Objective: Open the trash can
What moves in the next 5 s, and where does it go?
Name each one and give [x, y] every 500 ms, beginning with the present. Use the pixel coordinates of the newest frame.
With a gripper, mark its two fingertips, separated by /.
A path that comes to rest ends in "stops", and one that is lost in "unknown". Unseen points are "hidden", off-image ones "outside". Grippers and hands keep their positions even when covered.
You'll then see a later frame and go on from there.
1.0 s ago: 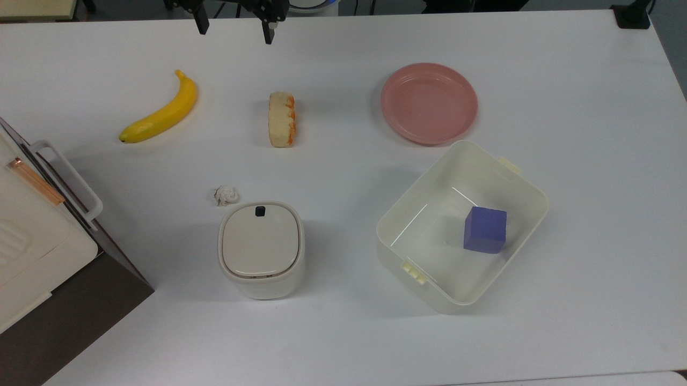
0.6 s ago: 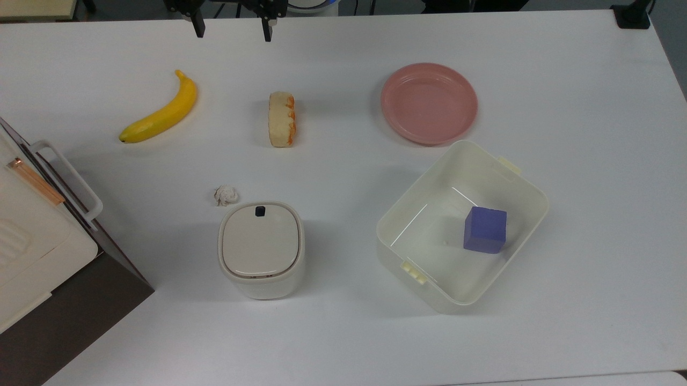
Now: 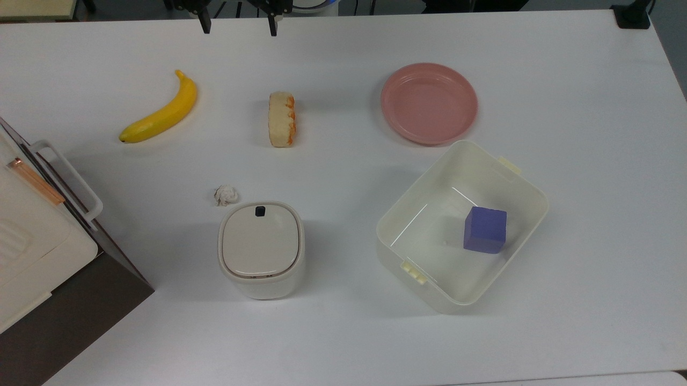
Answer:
gripper: [212, 31]/[272, 34] [204, 28]/[265, 31] [207, 28]/[268, 31] [207, 29]/[267, 32] [206, 30]/[267, 33] [208, 31]/[267, 34] [253, 105]/[262, 107] [237, 175]/[238, 175] [232, 185]/[233, 185] [240, 204]/[240, 204] [238, 207]/[239, 207]

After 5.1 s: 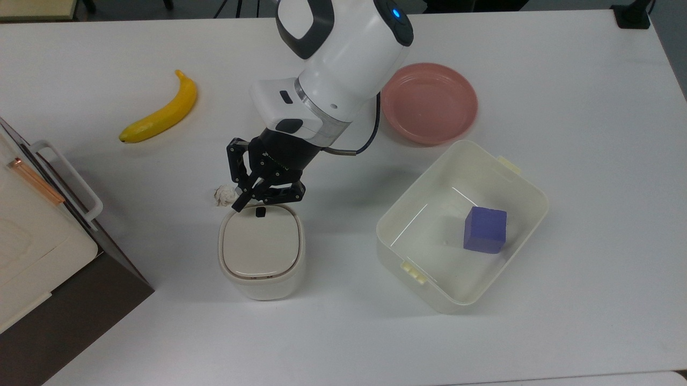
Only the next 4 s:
gripper: [237, 207]/[237, 207] [247, 210]/[247, 210] [258, 214]/[258, 214] [245, 202]/[245, 203] [187, 142]/[187, 142] [247, 68]/[249, 68] [242, 66]/[252, 67] [215, 48]/[267, 56] [210, 38]/[269, 46]

